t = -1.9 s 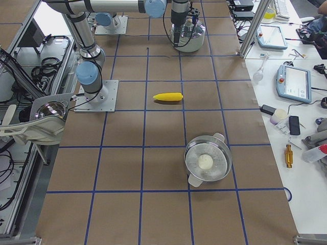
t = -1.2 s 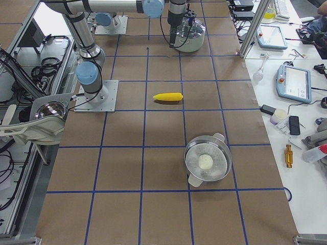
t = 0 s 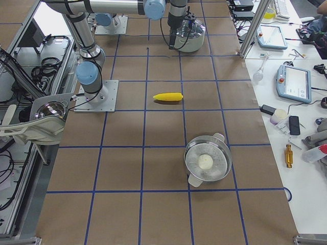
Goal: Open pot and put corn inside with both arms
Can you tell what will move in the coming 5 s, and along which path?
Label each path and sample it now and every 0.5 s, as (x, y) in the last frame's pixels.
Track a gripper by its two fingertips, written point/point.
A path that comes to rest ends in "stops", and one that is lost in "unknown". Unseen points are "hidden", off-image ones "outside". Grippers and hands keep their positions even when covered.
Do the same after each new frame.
yellow corn cob: (168, 97) (168, 97) (168, 97) (168, 97) (168, 97) (168, 97) (169, 96) (174, 92) (178, 87) (183, 66) (189, 39)
left gripper: (171, 49)/(172, 45) (173, 51)/(174, 47) (175, 60)/(175, 56) (176, 83)/(176, 79) (176, 90)/(176, 85) (176, 96)/(176, 91) (176, 100)/(176, 95) (179, 96)/(179, 90) (183, 92)/(183, 86) (187, 71)/(187, 66) (192, 43)/(192, 39)

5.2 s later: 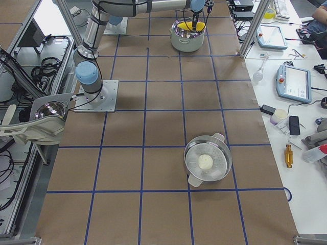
yellow corn cob: (191, 26) (190, 24) (188, 28) (188, 31) (188, 34) stops
glass pot lid: hidden hidden hidden hidden hidden (188, 13) (188, 18) (188, 24) (188, 27) stops
left gripper: (194, 30)/(194, 27) (193, 27)/(193, 24) (192, 31)/(192, 27) (192, 31)/(192, 27) (193, 30)/(192, 26) (195, 29)/(195, 25) (188, 36)/(188, 32) (179, 46)/(179, 42) (174, 49)/(174, 45) (173, 47)/(173, 43) (173, 45)/(173, 41)
right gripper: outside outside outside outside outside (191, 10)/(191, 7) (191, 14)/(191, 11) (191, 19)/(191, 15) (191, 16)/(191, 13) (191, 11)/(191, 8) outside

